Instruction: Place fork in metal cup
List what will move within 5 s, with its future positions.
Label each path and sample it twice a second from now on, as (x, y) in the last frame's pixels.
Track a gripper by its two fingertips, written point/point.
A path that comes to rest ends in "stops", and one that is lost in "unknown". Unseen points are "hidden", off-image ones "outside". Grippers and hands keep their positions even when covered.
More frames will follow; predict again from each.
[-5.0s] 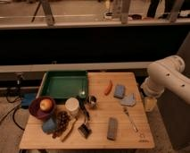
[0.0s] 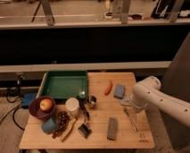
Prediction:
silver fork: (130, 119) (130, 119) (130, 119) (130, 119) (130, 119) (130, 119) (130, 119) (130, 119) (129, 119) (128, 118) (126, 118)
robot's right gripper: (139, 123)/(127, 104) (139, 123)/(126, 105) (139, 124)/(126, 106) (139, 126)/(126, 109) (136, 126)/(118, 114) (137, 125)/(117, 117) (139, 120)/(120, 112) (140, 120)/(121, 114) (136, 120)/(125, 116) (131, 118)/(130, 118) (129, 115)/(128, 115)

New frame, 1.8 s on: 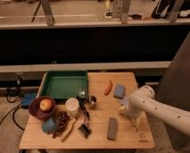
silver fork: (130, 119) (130, 119) (130, 119) (130, 119) (129, 119) (128, 118) (127, 118) (123, 116) (119, 114) (114, 111) (109, 109)
robot's right gripper: (138, 126)/(121, 112) (136, 126)/(116, 118) (139, 120)/(119, 112) (140, 120)/(121, 113) (138, 120)/(122, 115) (132, 119)/(128, 118) (131, 118)/(130, 118) (128, 111)/(127, 111) (122, 108)/(121, 108) (117, 104)/(116, 104) (109, 102)/(108, 102)

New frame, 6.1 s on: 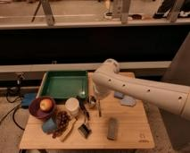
silver fork: (99, 104) (97, 103) (95, 103) (94, 103) (91, 97) (89, 93) (88, 92) (88, 92) (89, 91) (90, 92) (90, 94)
robot's right gripper: (101, 100)/(100, 101) (99, 100)/(97, 100) (96, 100)/(94, 100) (95, 100)/(93, 100) (93, 96)/(92, 97) (91, 92)/(89, 92) (89, 89)/(88, 89) (88, 89)/(87, 89) (88, 88)/(87, 89) (90, 89)/(88, 90) (95, 88)/(85, 95)

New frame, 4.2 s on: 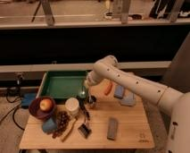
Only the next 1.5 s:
silver fork: (89, 91) (90, 93) (90, 95) (91, 96)
robot's right gripper: (88, 88)/(87, 89) (92, 88)/(87, 92) (97, 88)/(84, 97) (98, 89)/(83, 99)

